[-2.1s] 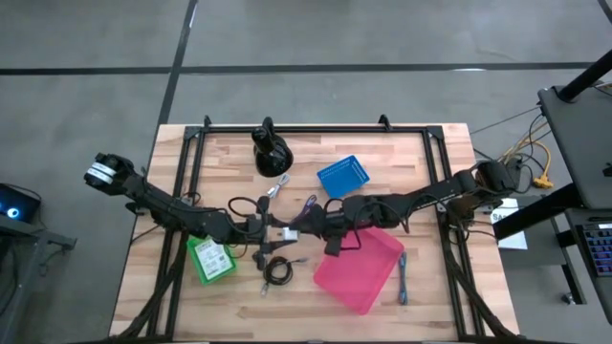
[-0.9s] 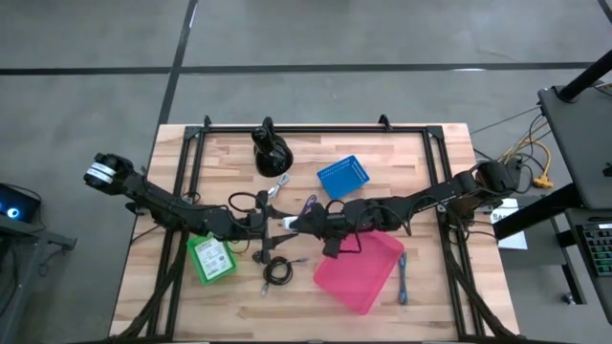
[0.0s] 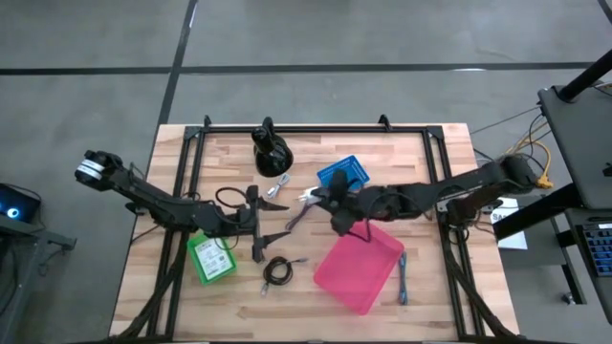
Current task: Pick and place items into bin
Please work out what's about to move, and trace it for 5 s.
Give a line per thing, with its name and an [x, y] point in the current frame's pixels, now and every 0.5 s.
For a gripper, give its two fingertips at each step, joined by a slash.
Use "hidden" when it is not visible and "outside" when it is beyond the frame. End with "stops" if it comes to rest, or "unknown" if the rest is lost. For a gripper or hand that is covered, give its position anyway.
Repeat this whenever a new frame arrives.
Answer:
white charger plug: [311, 196] [337, 167] [346, 153] [353, 159] [355, 168] [352, 167] [349, 165] [346, 165] [341, 181] stops
robot's left gripper: [288, 209]/[290, 230] [287, 207]/[290, 229] [287, 207]/[290, 229] [287, 207]/[290, 229] [287, 208]/[290, 230] [287, 208]/[289, 230] [287, 208]/[289, 230] [288, 209]/[290, 231] [289, 211]/[291, 232] [281, 241]/[280, 258] [258, 239]/[268, 250]
robot's right gripper: [313, 200]/[311, 194] [336, 169]/[336, 162] [343, 157]/[343, 149] [350, 163]/[351, 156] [351, 172]/[352, 165] [351, 167]/[354, 162] [347, 167]/[350, 162] [343, 168]/[348, 161] [343, 163]/[348, 153] [343, 178]/[345, 165] [341, 181]/[343, 168]

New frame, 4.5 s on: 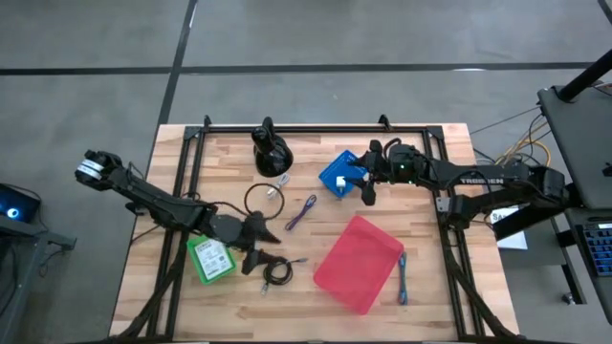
black charger plug: hidden hidden hidden hidden hidden hidden hidden hidden [281, 251] [286, 245] [291, 238]
robot's left gripper: [280, 243]/[280, 259] [258, 239]/[269, 250] [254, 244]/[266, 257] [249, 247]/[261, 260] [250, 247]/[260, 261] [249, 247]/[257, 260] [251, 253]/[255, 261] [254, 255]/[255, 263] [266, 251]/[267, 259] [285, 240]/[285, 249] [295, 230]/[294, 240]
robot's right gripper: [342, 178]/[345, 165] [341, 182]/[343, 168] [340, 182]/[342, 169] [340, 182]/[342, 169] [340, 183]/[342, 170] [341, 183]/[342, 170] [341, 183]/[342, 170] [340, 182]/[342, 169] [340, 182]/[342, 169] [337, 204]/[337, 189] [335, 213]/[337, 203]

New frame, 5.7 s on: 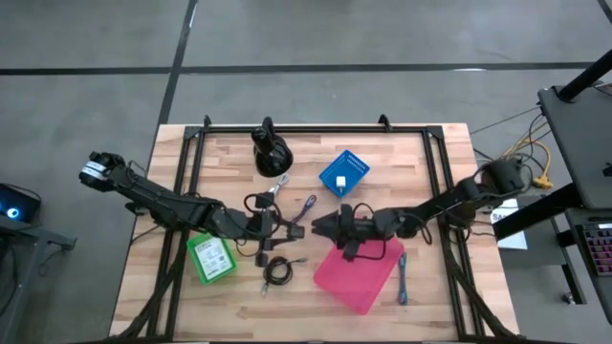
black charger plug: [295, 232] [295, 230] [295, 228] [295, 226] [302, 213] [321, 175] [340, 152] [348, 165] [349, 168] stops
robot's left gripper: [296, 227]/[296, 237] [298, 225]/[298, 235] [301, 221]/[300, 232] [305, 223]/[304, 233] [303, 217]/[304, 234] [301, 213]/[301, 234] [298, 209]/[300, 229] stops
robot's right gripper: [311, 230]/[311, 223] [304, 233]/[304, 228] [302, 232]/[303, 227] [301, 232]/[302, 226] [302, 222]/[303, 219] [321, 174]/[322, 170] [340, 153]/[342, 147] [342, 177]/[343, 169] [349, 170]/[351, 164] [346, 172]/[350, 161] [339, 166]/[343, 156]

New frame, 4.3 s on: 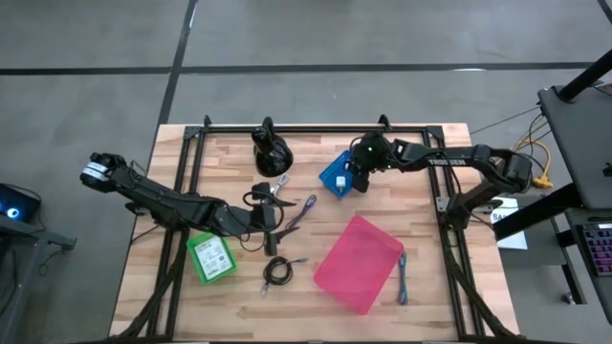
robot's left gripper: [296, 205]/[299, 225] [296, 205]/[299, 225] [294, 206]/[298, 226] [295, 211]/[299, 231] [296, 243]/[296, 260] [272, 260]/[280, 274] [273, 255]/[277, 271] [275, 251]/[279, 267] [275, 251]/[278, 267] [276, 252]/[278, 266] [275, 260]/[275, 261]
robot's right gripper: [347, 170]/[349, 163] [344, 170]/[348, 159] [332, 173]/[333, 163] [355, 198]/[354, 188] stops

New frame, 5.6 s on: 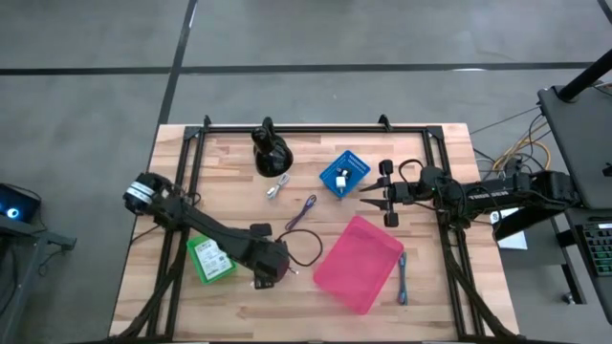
coiled black cable: [274, 265] [280, 255] [298, 237] [310, 229] [313, 225] [313, 223] [313, 222] stops
robot's left gripper: [272, 257]/[272, 258] [282, 243]/[283, 244] [297, 219]/[297, 219] [309, 213]/[309, 213] [310, 208]/[310, 209] [309, 207]/[310, 208] [309, 204]/[310, 205] [309, 201]/[310, 201] [310, 201]/[310, 202] [310, 201]/[312, 205] [310, 200]/[314, 208]
robot's right gripper: [358, 199]/[357, 192] [358, 199]/[357, 193] [357, 199]/[357, 193] [360, 212]/[358, 203] [346, 234]/[339, 219] [322, 233]/[315, 218] [321, 235]/[314, 220] [320, 233]/[314, 220] [316, 229]/[314, 225] stops

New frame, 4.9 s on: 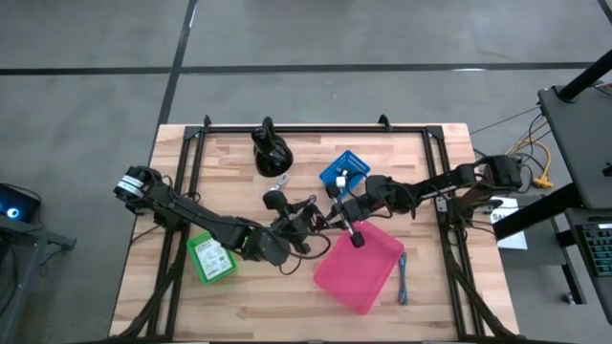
coiled black cable: [316, 220] [323, 222] [331, 224] [342, 228] [355, 230] [365, 234] [370, 240] [368, 243] [364, 247] [348, 264] [348, 265]
robot's left gripper: [309, 200]/[313, 208] [305, 205]/[309, 214] [301, 217]/[304, 226] [301, 233]/[301, 243] [296, 230]/[296, 240] stops
robot's right gripper: [316, 229]/[316, 229] [323, 228]/[323, 228] [334, 227]/[334, 227] [344, 233]/[344, 233] [354, 238]/[354, 238] [364, 241]/[364, 241] [371, 250]/[371, 250] [368, 250]/[368, 250] [366, 251]/[366, 249] [367, 251]/[368, 247] [381, 276]/[381, 270]

